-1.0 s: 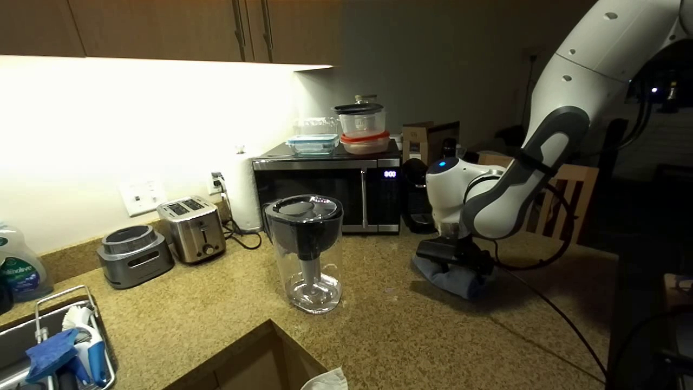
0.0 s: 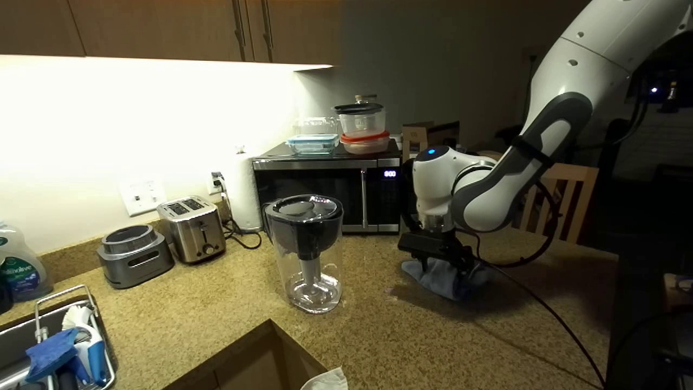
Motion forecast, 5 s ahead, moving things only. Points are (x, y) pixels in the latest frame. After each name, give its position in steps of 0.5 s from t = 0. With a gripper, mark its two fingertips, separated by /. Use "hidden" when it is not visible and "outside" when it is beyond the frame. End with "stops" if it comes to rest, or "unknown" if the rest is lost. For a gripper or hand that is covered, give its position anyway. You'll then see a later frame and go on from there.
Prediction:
blue cloth: (445, 277) (446, 278) (447, 279) (449, 280) (449, 280) (449, 280) (451, 279) (454, 278) (460, 276) (455, 278) (452, 278)
gripper: (460, 279)/(428, 270) (453, 272)/(420, 262) (443, 272)/(409, 267) (440, 271)/(405, 271) (454, 260)/(420, 266) (466, 256)/(435, 266) (475, 260)/(445, 272) (483, 261)/(453, 275) (490, 263)/(461, 278) (484, 266)/(453, 279) (476, 280)/(445, 287)

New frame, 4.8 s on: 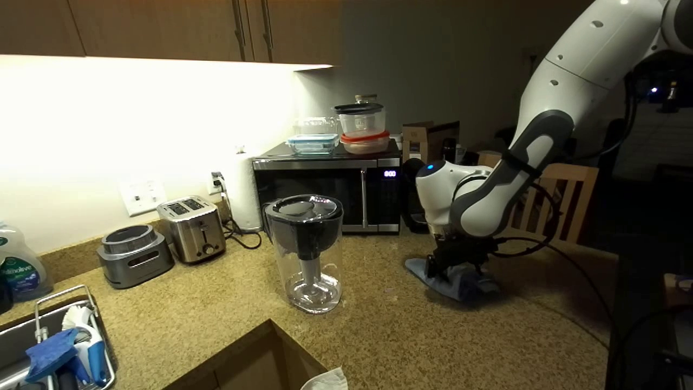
gripper: (479, 275)/(448, 284) (475, 281)/(444, 286) (471, 280)/(439, 284) (453, 261)/(421, 261) (444, 263)/(409, 264) (448, 296)/(413, 307) (465, 269)/(439, 285) (486, 240)/(469, 256) (493, 232)/(479, 248) (501, 212)/(488, 227) (508, 196)/(493, 209)

